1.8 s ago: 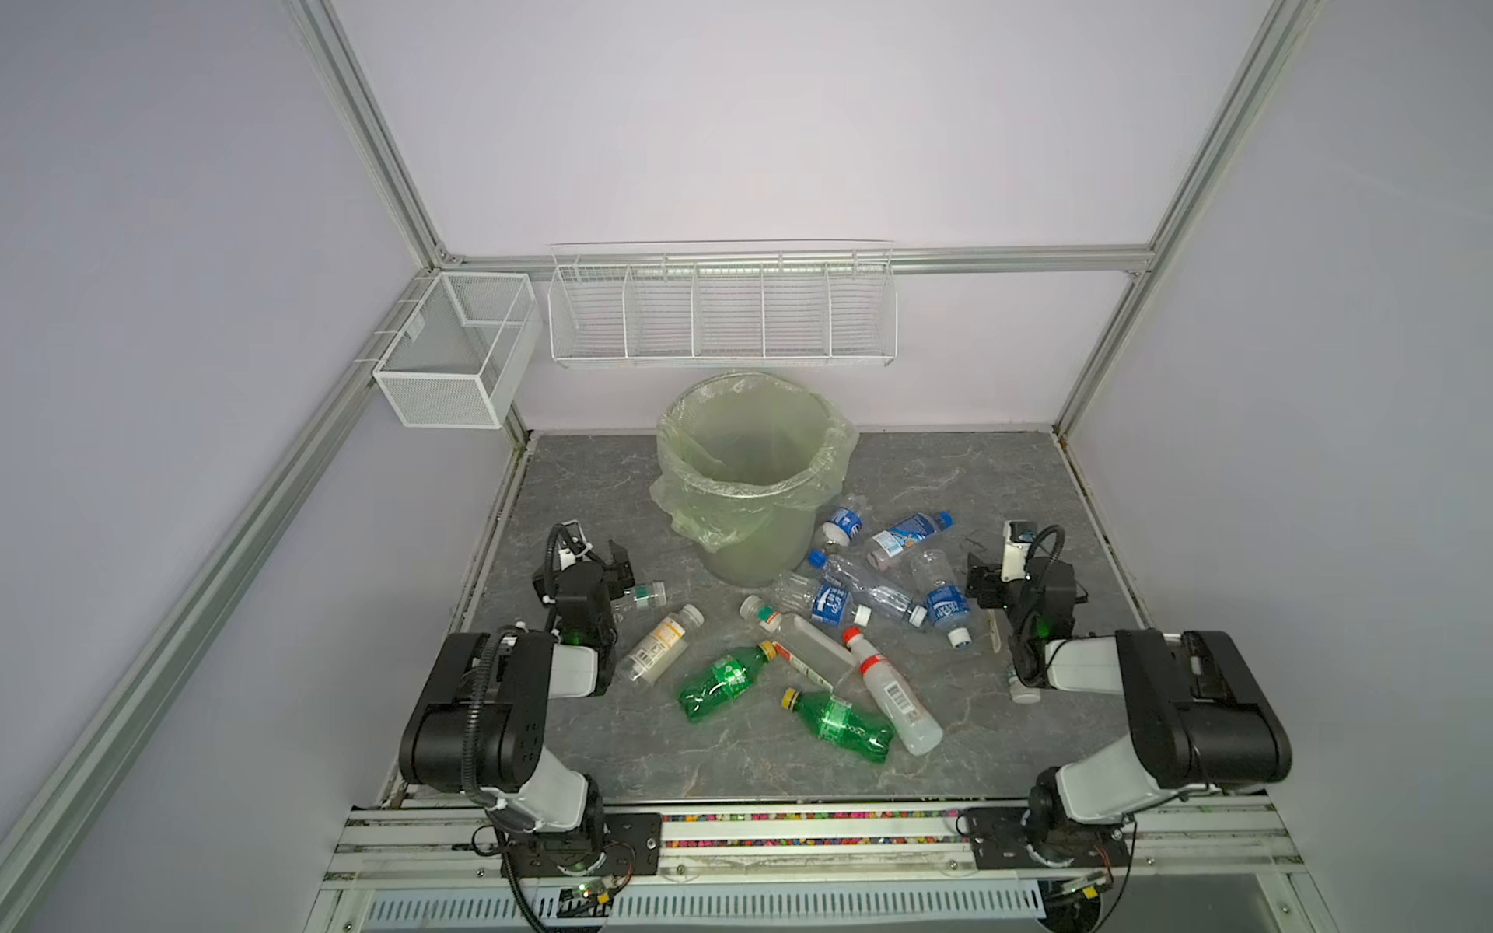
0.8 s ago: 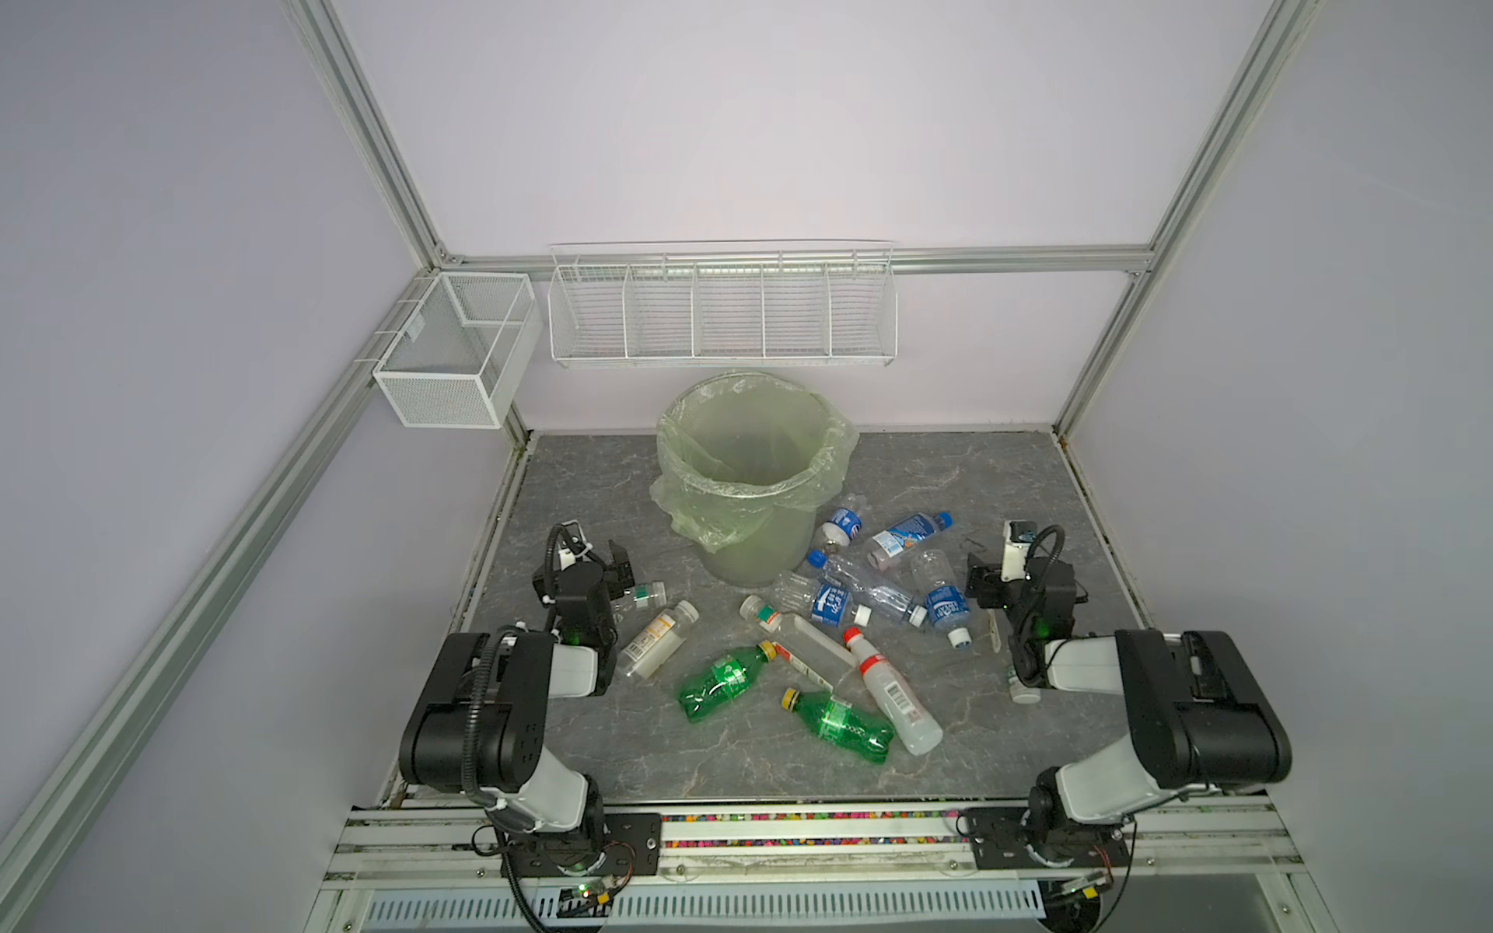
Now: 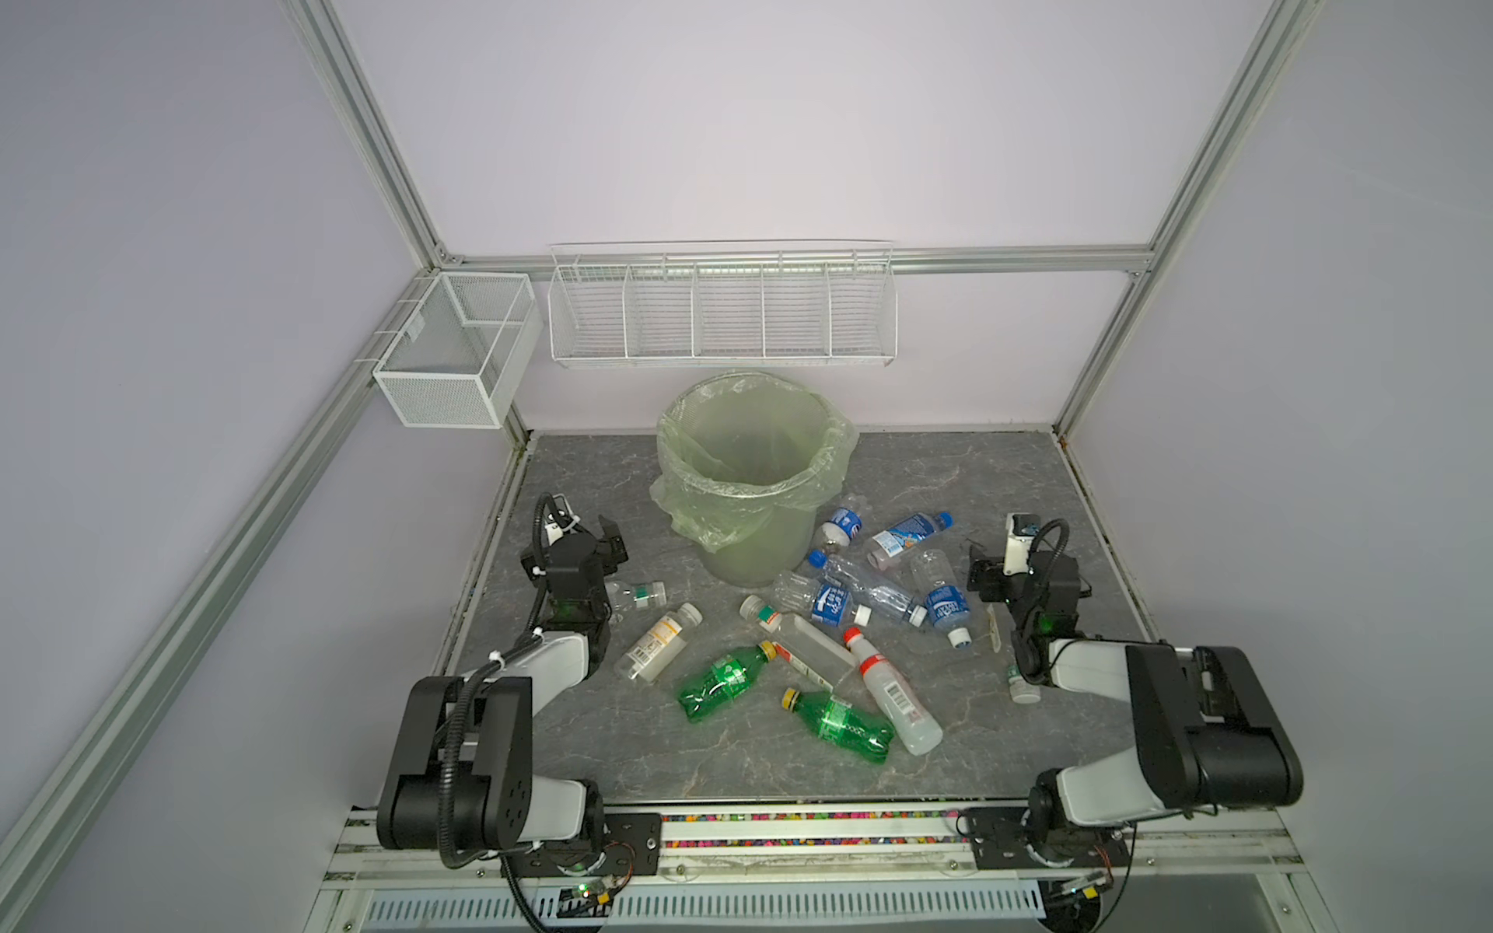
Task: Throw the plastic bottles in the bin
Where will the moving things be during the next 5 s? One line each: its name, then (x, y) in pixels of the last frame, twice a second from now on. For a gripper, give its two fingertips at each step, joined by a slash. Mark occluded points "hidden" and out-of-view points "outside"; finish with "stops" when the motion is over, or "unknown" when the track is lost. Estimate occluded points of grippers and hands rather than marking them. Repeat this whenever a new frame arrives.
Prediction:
clear bottle with green neck and yellow-white label: (1012, 646) (1012, 646) (1012, 646) (1012, 646) (1012, 646) (1012, 646) (1012, 645) (1011, 635) (1006, 616) (992, 591) (966, 560)
robot's left gripper: (541, 540)/(602, 520) (529, 553)/(590, 527) (545, 568)/(598, 531) (603, 573)/(653, 543) (618, 588)/(668, 560) (617, 588)/(667, 561) (615, 588)/(665, 561) stops
robot's right gripper: (970, 549)/(1020, 548) (981, 537)/(1033, 541) (990, 559)/(1043, 568) (991, 601)/(1044, 617) (992, 619)/(1046, 635) (988, 627)/(1045, 648) (993, 627)/(1036, 644) (999, 626)/(1031, 638) (998, 612)/(1027, 625) (987, 584)/(1014, 596) (958, 548)/(983, 557)

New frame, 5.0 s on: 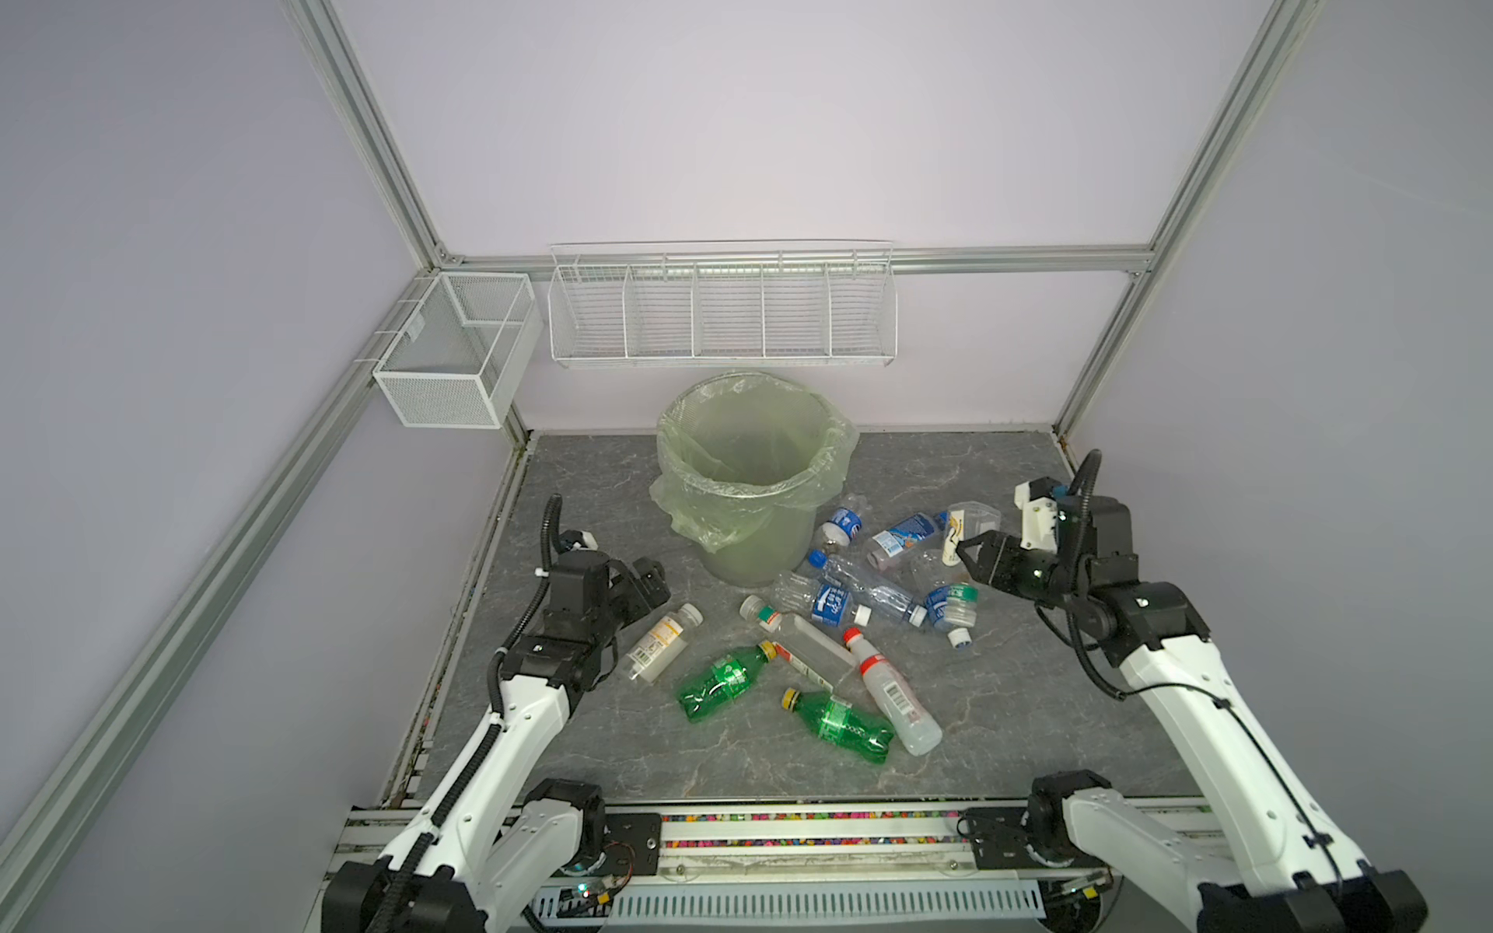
clear bottle with green neck and yellow-white label: (966, 560) (922, 534) (879, 509) (857, 505) (802, 487) hidden hidden hidden hidden hidden hidden
robot's left gripper: (609, 598)/(660, 568) (615, 600)/(664, 569) (619, 599)/(667, 568) (618, 600)/(667, 568) (615, 602)/(664, 570) (612, 607)/(661, 574) (615, 603)/(664, 571) (615, 597)/(664, 568) (613, 610)/(664, 580) (615, 626)/(670, 598) (615, 639)/(673, 616)
robot's right gripper: (958, 548)/(983, 557) (906, 524)/(930, 526) (865, 502)/(887, 499) (879, 543)/(900, 533) (798, 400)/(825, 400) (765, 425)/(814, 424) (854, 478)/(903, 474) (877, 548)/(929, 544) (888, 599)/(939, 596) stops

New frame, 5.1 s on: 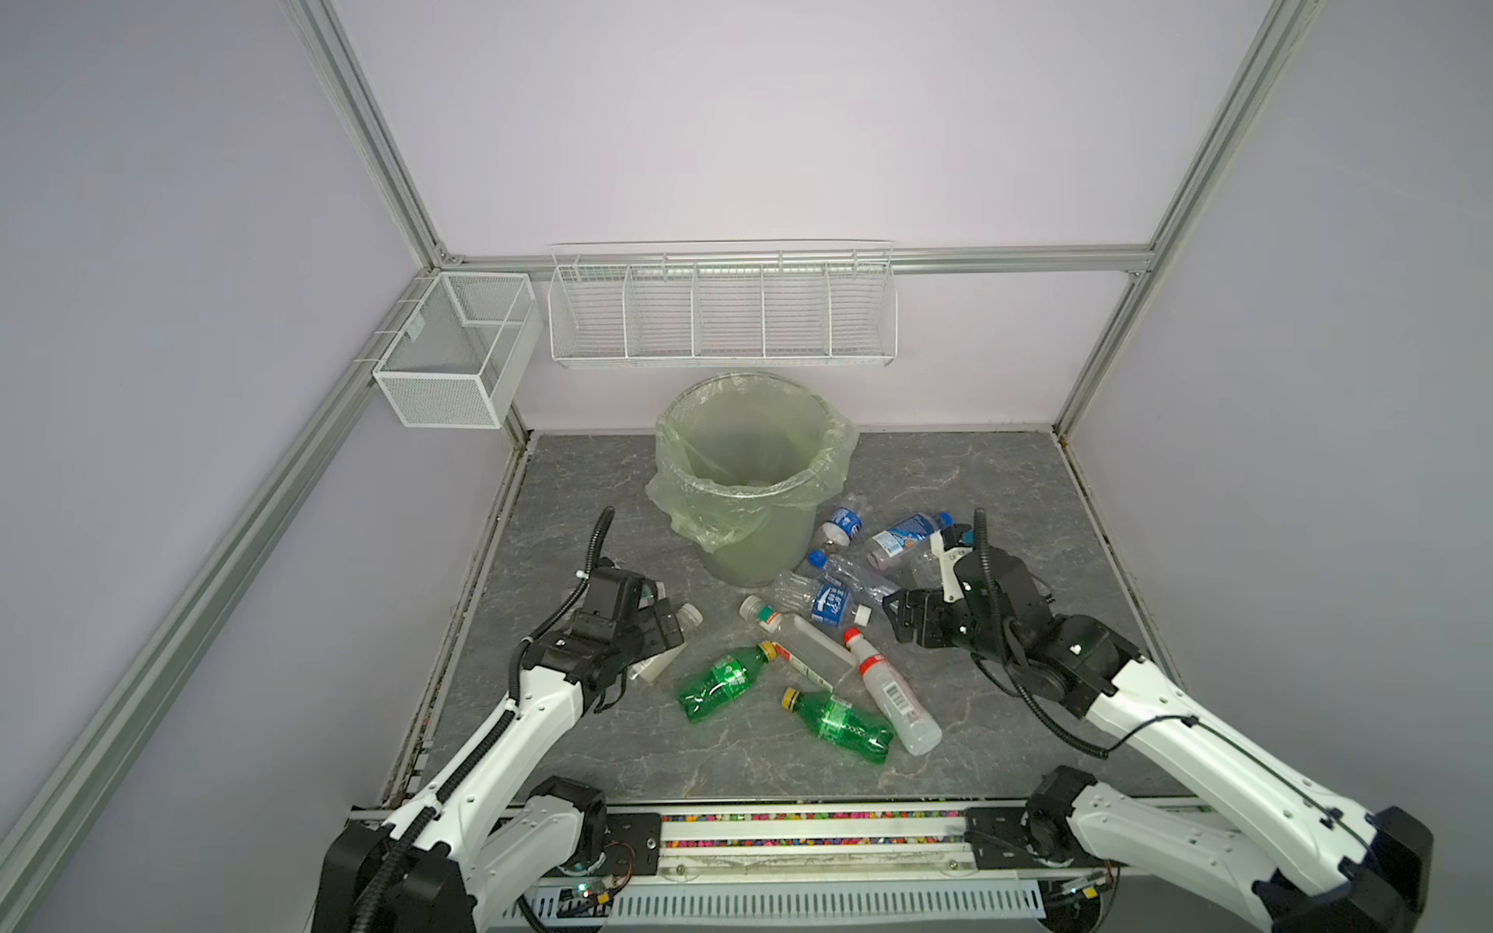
clear bottle with white cap and orange label: (660, 644) (660, 642) (663, 641) (668, 641) (672, 639) (674, 639) (676, 633) (674, 617) (673, 605) (668, 588) (660, 564)
robot's left gripper: (615, 643)/(674, 620) (625, 653)/(683, 634) (632, 658)/(689, 640) (649, 650)/(694, 638) (659, 646)/(694, 637) (662, 644)/(695, 636) (663, 637)/(694, 631) (661, 621)/(691, 614) (660, 611)/(689, 604) (654, 588)/(682, 578) (643, 548)/(672, 536)
robot's right gripper: (884, 602)/(934, 601) (891, 600)/(941, 600) (892, 601)/(941, 605) (891, 605)/(940, 610) (892, 607)/(942, 612) (895, 612)/(945, 617) (893, 613)/(944, 618) (893, 615)/(944, 620) (895, 620)/(947, 624) (898, 622)/(951, 624) (906, 620)/(960, 621)

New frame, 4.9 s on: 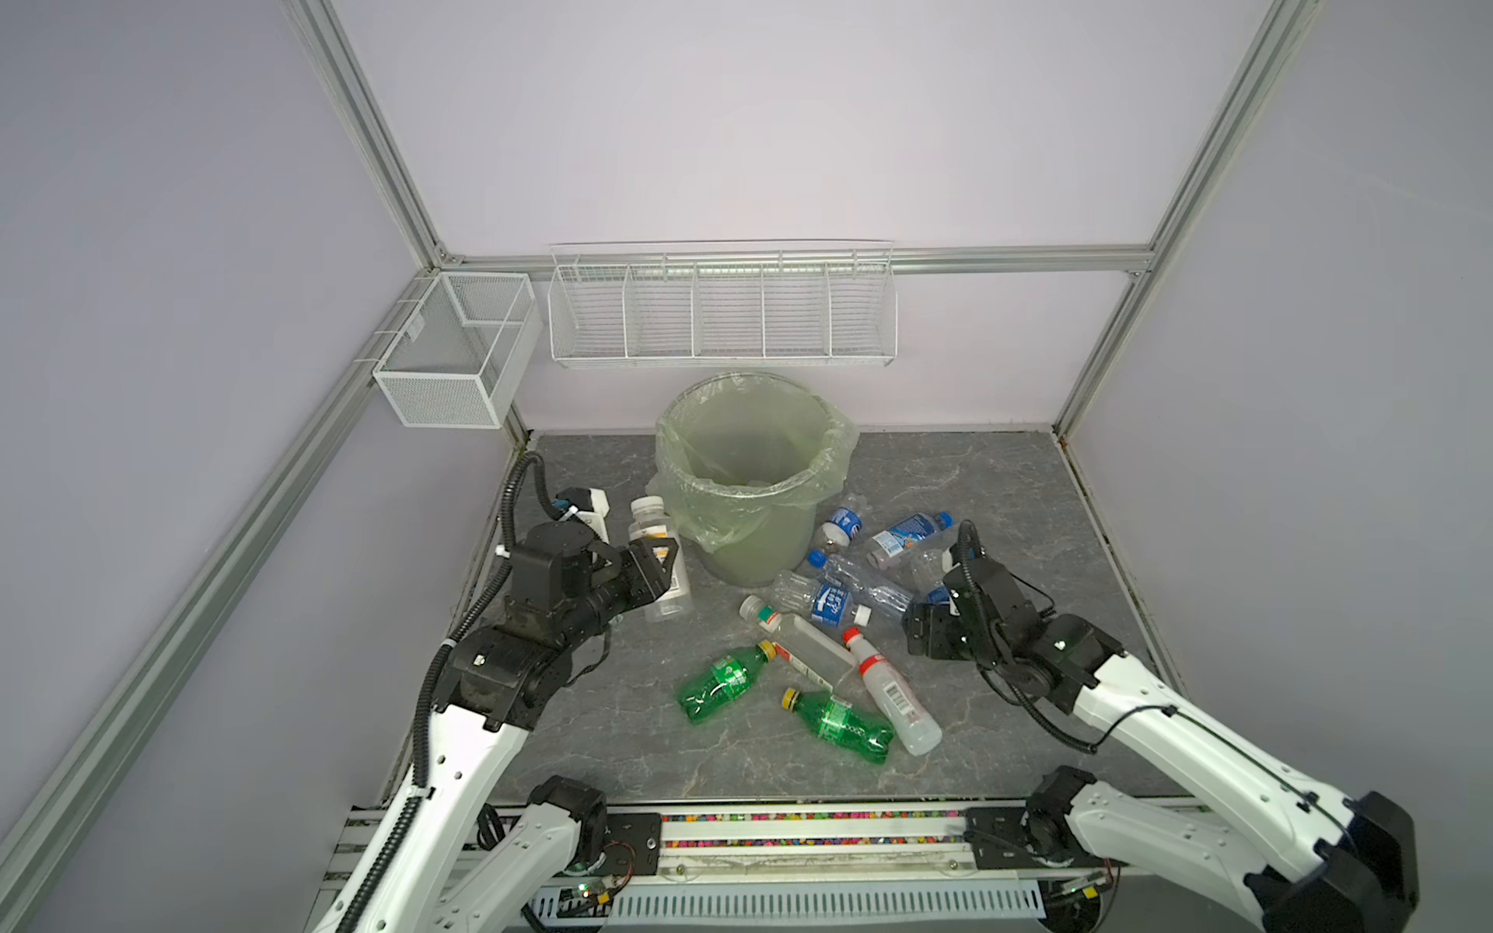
clear bottle with white cap and orange label: (660, 560) (660, 578) (680, 506) (700, 434) (751, 476) hidden hidden hidden hidden hidden hidden
robot's left gripper: (644, 557)/(673, 545) (644, 575)/(669, 563) (643, 581)/(666, 565) (668, 415)/(720, 381) (604, 415)/(662, 383) (622, 490)/(679, 466) (610, 541)/(669, 518) (613, 572)/(670, 548) (622, 605)/(676, 579) (620, 623)/(671, 595) (621, 625)/(673, 596)
robot's right gripper: (904, 620)/(958, 622) (927, 618)/(981, 620) (923, 615)/(977, 616) (919, 613)/(973, 614) (945, 617)/(1000, 618) (920, 630)/(972, 628) (900, 640)/(950, 632) (885, 644)/(934, 633) (837, 656)/(884, 637) (798, 662)/(844, 637) (790, 667)/(837, 639)

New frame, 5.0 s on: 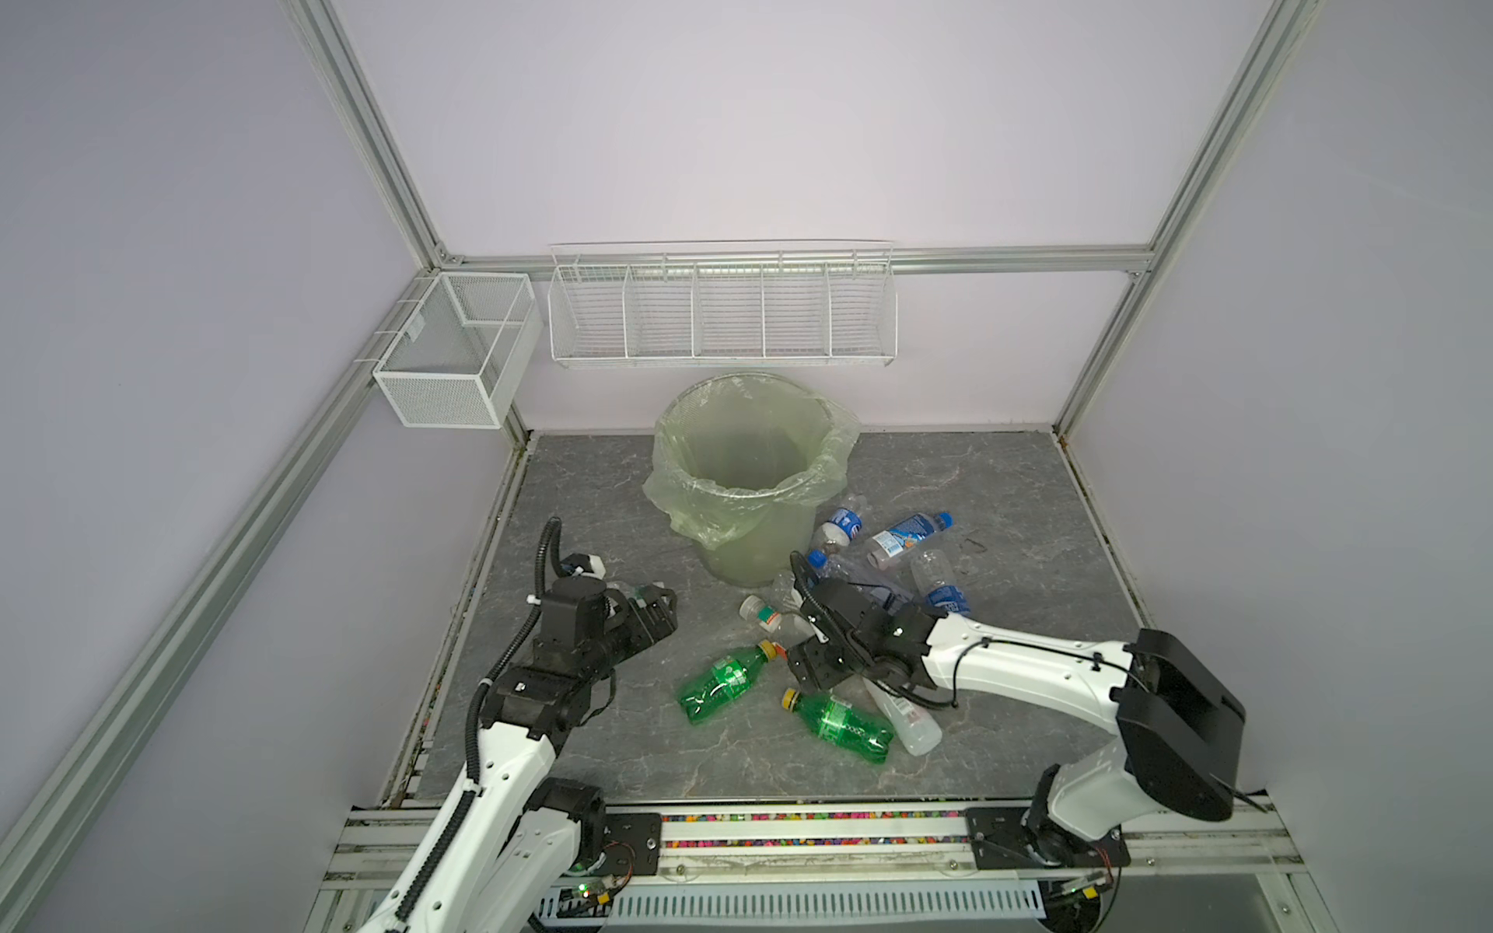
clear bottle with green neck and red-white label: (800, 644) (800, 644) (799, 641) (798, 638) (798, 632) (801, 618) (821, 613) (871, 613) (908, 591) (914, 555) (908, 530)
robot's right gripper: (790, 667)/(837, 639) (792, 670)/(840, 640) (791, 676)/(834, 647) (794, 667)/(824, 645) (795, 660)/(823, 638) (794, 647)/(822, 626) (821, 653)/(849, 633) (872, 649)/(903, 633) (901, 631)/(933, 617) (904, 598)/(937, 582) (888, 548)/(922, 534)

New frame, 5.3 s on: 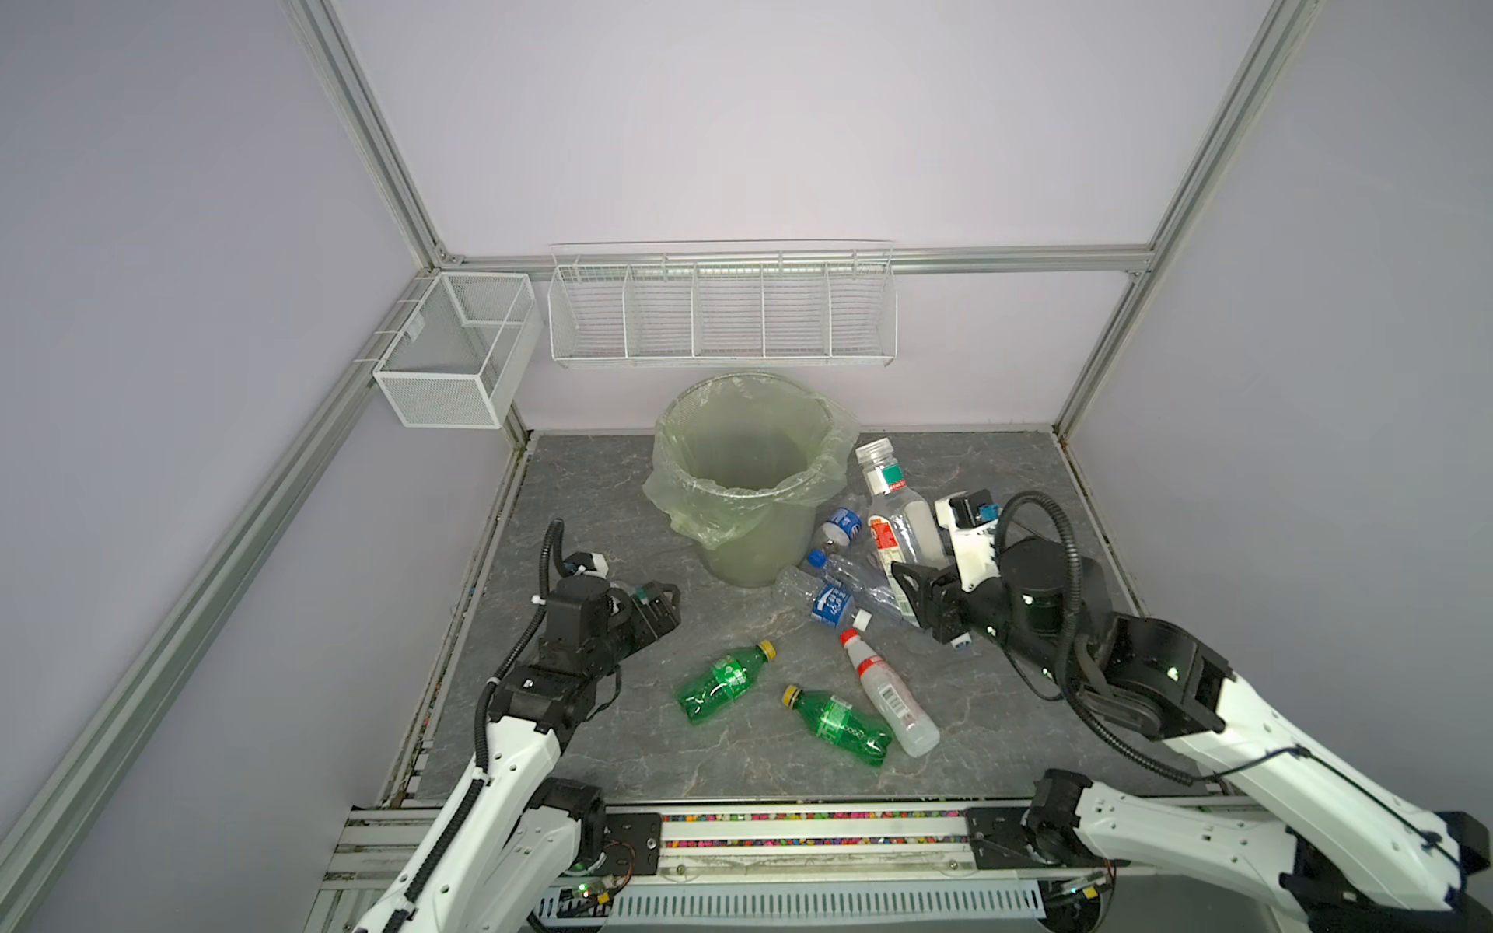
clear bottle with green neck and red-white label: (905, 534) (810, 401) hidden hidden hidden hidden hidden hidden hidden hidden hidden
robot's left gripper: (627, 620)/(676, 591) (628, 625)/(675, 595) (624, 623)/(673, 593) (627, 621)/(676, 591) (633, 623)/(682, 596) (669, 642)/(718, 624) (676, 652)/(730, 642) (681, 660)/(738, 659) (683, 673)/(742, 677) (691, 677)/(749, 684) (697, 685)/(746, 692)
robot's right gripper: (894, 567)/(927, 552) (799, 441)/(838, 425) (788, 443)/(842, 420) (886, 508)/(943, 488) (903, 563)/(959, 550) (908, 582)/(963, 574) (909, 592)/(964, 585) (895, 599)/(947, 591) (889, 617)/(939, 609) (898, 625)/(948, 619) (910, 634)/(958, 630)

